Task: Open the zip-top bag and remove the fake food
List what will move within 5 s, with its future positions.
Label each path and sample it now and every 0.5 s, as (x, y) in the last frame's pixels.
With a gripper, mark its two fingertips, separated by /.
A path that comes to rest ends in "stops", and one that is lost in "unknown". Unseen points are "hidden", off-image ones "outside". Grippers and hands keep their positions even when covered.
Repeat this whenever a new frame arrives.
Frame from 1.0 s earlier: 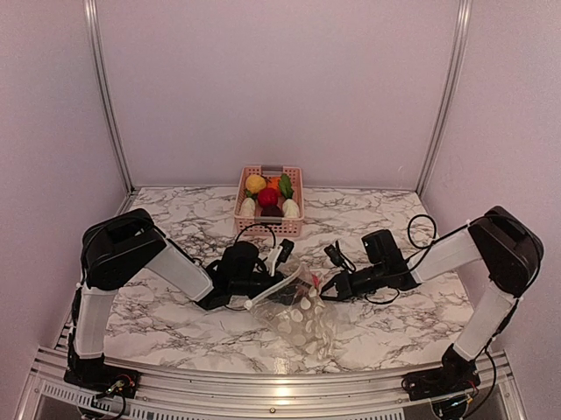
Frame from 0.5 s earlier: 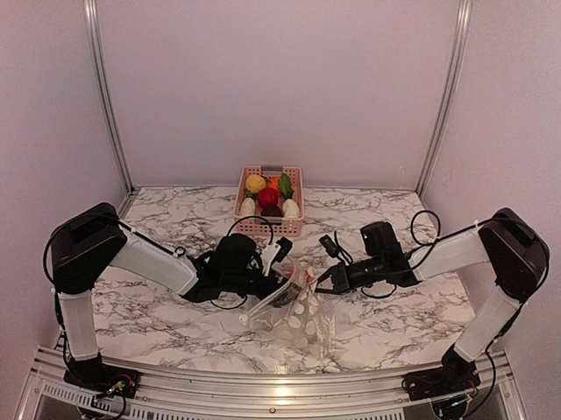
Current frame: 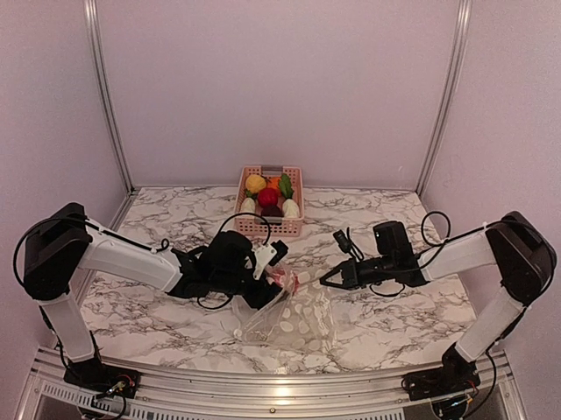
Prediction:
clear zip-top bag with white dots: (288, 313) (289, 318) (289, 321) (291, 324) (295, 320) (296, 312) (297, 316) stops
red fake fruit: (286, 282) (280, 291) (278, 298) (277, 304) (270, 303) (258, 282) (243, 237) (252, 186) (277, 181) (282, 185) (283, 191)
robot's left gripper: (272, 282)/(287, 297) (269, 293)/(285, 321) (278, 282)/(292, 315) (279, 296)/(287, 327) (268, 298)/(274, 325) (258, 269)/(268, 297) (232, 236)/(250, 255) (244, 187)/(264, 194) (271, 181)/(289, 187) (267, 185)/(290, 192) (239, 197)/(266, 203)
robot's right gripper: (322, 280)/(323, 280) (315, 287)/(315, 287) (300, 294)/(301, 294) (296, 295)/(297, 295) (315, 289)/(316, 289) (327, 286)/(328, 286) (335, 281)/(335, 281) (337, 281)/(338, 281) (337, 283)/(337, 283) (336, 284)/(337, 284) (339, 276)/(339, 276)

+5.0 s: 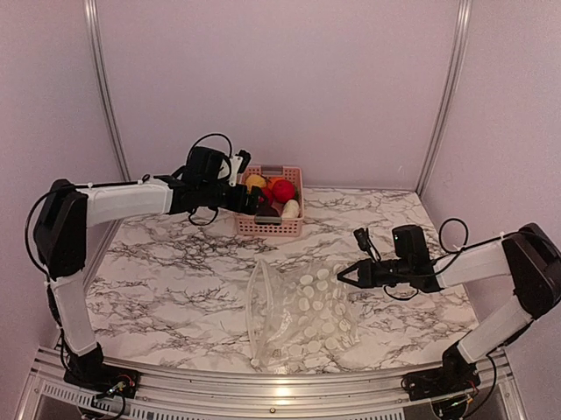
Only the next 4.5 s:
clear zip-top bag with white dots: (301, 314) (303, 312) (306, 312) (296, 294) (302, 295) stops
robot's left gripper: (241, 195)/(267, 202) (251, 249)/(275, 260) (264, 268)/(264, 269) (248, 238)/(248, 238) (227, 230)/(245, 233) (239, 296)/(256, 305) (247, 308)/(251, 309) (218, 278)/(244, 282) (188, 223)/(215, 220) (175, 247)/(203, 240)
robot's right gripper: (339, 276)/(339, 276) (341, 271)/(341, 271) (344, 271)/(344, 271) (343, 268)/(343, 268) (346, 258)/(360, 259) (347, 302)/(356, 302) (351, 316)/(355, 316) (351, 291)/(367, 292) (352, 234)/(371, 234) (353, 253)/(376, 251)

